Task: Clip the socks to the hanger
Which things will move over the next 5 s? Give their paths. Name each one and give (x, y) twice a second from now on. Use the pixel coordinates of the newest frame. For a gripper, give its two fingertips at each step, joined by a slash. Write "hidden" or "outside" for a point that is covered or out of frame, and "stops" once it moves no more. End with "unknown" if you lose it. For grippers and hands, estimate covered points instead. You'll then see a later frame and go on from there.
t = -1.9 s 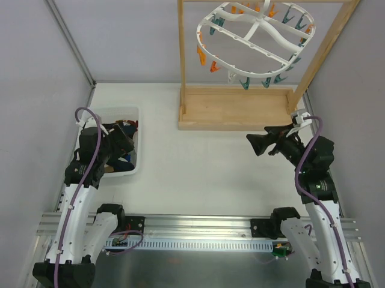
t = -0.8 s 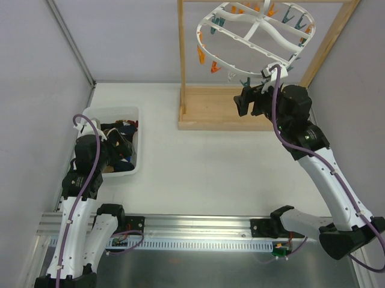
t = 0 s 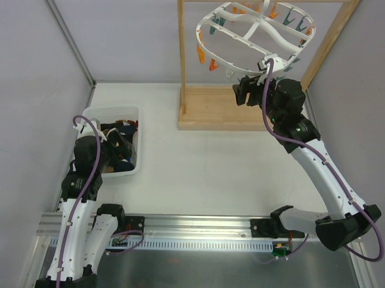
robot's left gripper: (109, 151)/(130, 144) (109, 151)/(130, 144) (109, 151)/(130, 144) (109, 151)/(130, 144) (110, 151)/(131, 144) (110, 151)/(131, 145) (110, 151)/(131, 145) (119, 148)/(139, 144) (162, 113)/(175, 120) (214, 75)/(226, 82) (233, 70)/(244, 77)
robot's right gripper: (234, 85)/(252, 80) (234, 79)/(252, 74) (230, 75)/(248, 69) (227, 77)/(245, 70) (231, 80)/(250, 71) (228, 81)/(246, 73) (229, 74)/(242, 69) (236, 75)/(242, 73) (243, 78)/(248, 77) stops

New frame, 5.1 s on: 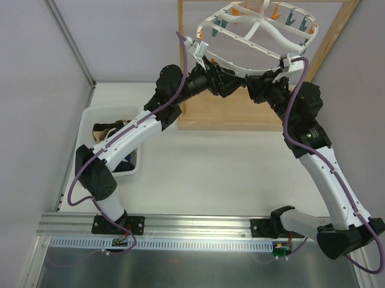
robot's left gripper: (235, 72)/(245, 78) (239, 70)/(248, 75) (240, 74)/(248, 83) (241, 80)/(247, 88) (242, 80)/(243, 81) (244, 87)/(245, 88) (243, 85)/(245, 86) (246, 87)/(249, 88) (244, 87)/(247, 88) (244, 86)/(246, 87) (241, 85)/(244, 86)
robot's right gripper: (245, 77)/(249, 76) (245, 77)/(248, 77) (248, 77)/(251, 76) (249, 77)/(251, 77) (249, 77)/(252, 77) (245, 79)/(250, 78) (242, 87)/(251, 86) (245, 84)/(257, 84) (247, 80)/(259, 82) (240, 79)/(252, 81) (235, 78)/(248, 80)

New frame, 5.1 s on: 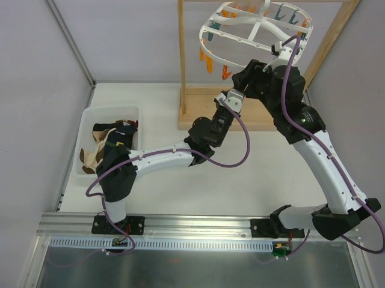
robot's left gripper: (240, 84)/(243, 85) (238, 85)/(241, 86) (237, 86)/(240, 87) (224, 88)/(233, 93) (229, 94)/(235, 99) (229, 88)/(236, 93) (234, 84)/(240, 86) (236, 81)/(239, 82) stops
robot's right gripper: (235, 75)/(248, 78) (236, 75)/(245, 77) (237, 77)/(243, 78) (236, 75)/(242, 76) (236, 75)/(241, 76) (232, 75)/(237, 75) (232, 74)/(236, 73) (233, 75)/(237, 74) (234, 75)/(239, 74) (234, 74)/(244, 75) (232, 74)/(243, 75)

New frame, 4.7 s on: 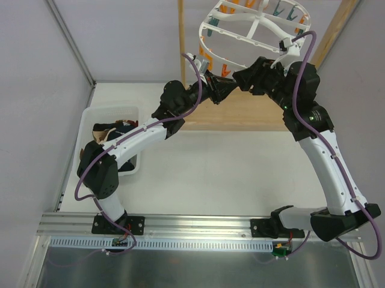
robot's left gripper: (236, 81)/(238, 82) (235, 81)/(237, 83) (236, 81)/(238, 83) (236, 81)/(238, 83) (236, 81)/(238, 82) (235, 80)/(237, 82) (235, 80)/(237, 82) (236, 81)/(238, 83) (236, 81)/(238, 83) (235, 84)/(238, 87) (205, 91)/(216, 99)

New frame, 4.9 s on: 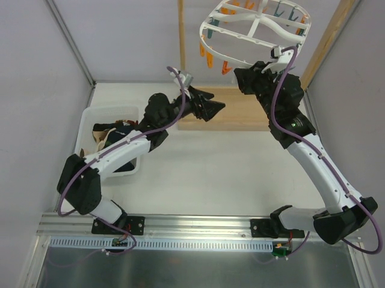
navy Santa sock: (122, 161) (122, 161) (122, 161) (122, 161) (122, 161) (120, 154) (119, 152) (118, 156) stops
robot's left gripper: (214, 94)/(224, 103) (129, 113)/(145, 107) (108, 149)/(120, 137) (112, 163)/(121, 151) (118, 161)/(122, 154) (116, 144)/(116, 143) (122, 134)/(122, 133) (120, 146)/(132, 134) (102, 132)/(125, 133) (109, 135)/(125, 153) (103, 144)/(113, 164)
robot's right gripper: (238, 69)/(240, 69) (239, 71)/(242, 71) (239, 72)/(241, 72) (239, 73)/(242, 73) (240, 73)/(243, 73) (240, 73)/(243, 73) (241, 73)/(244, 73) (241, 74)/(244, 74) (242, 74)/(244, 74) stops

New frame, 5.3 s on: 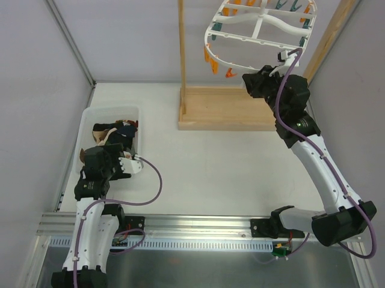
navy Santa sock: (119, 158) (119, 158) (139, 144) (163, 127) (189, 115) (206, 118) (185, 128) (144, 137) (122, 145) (129, 147) (134, 150)
robot's left gripper: (109, 145)/(115, 164) (122, 154)/(123, 157) (119, 134)/(119, 135) (136, 109)/(136, 110) (193, 107)/(194, 108) (217, 102)/(217, 102) (183, 120)/(183, 120) (128, 114)/(128, 113) (119, 121)/(120, 121) (133, 141)/(137, 141) (134, 142)/(147, 145)

